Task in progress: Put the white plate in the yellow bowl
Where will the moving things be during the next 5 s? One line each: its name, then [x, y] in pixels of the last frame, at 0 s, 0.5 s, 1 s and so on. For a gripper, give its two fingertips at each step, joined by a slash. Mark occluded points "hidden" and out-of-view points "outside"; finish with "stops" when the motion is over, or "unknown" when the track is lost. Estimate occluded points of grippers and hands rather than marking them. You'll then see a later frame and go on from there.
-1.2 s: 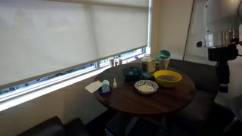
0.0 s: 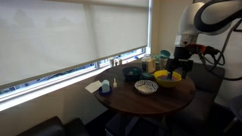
white patterned plate: [146, 87] [146, 87] [146, 87] [146, 87] [145, 87] [143, 86] [139, 82] [146, 71] [164, 73] [170, 70] [168, 70]
gripper: [183, 78]/[170, 79] [175, 82]/[160, 81] [173, 82]/[157, 80] [164, 87]/[149, 82] [158, 93]/[148, 90] [153, 93]/[151, 93] [148, 85]/[147, 84] [156, 74]/[155, 74] [173, 79]/[173, 78] [179, 76]/[178, 76] [175, 75]/[175, 74]

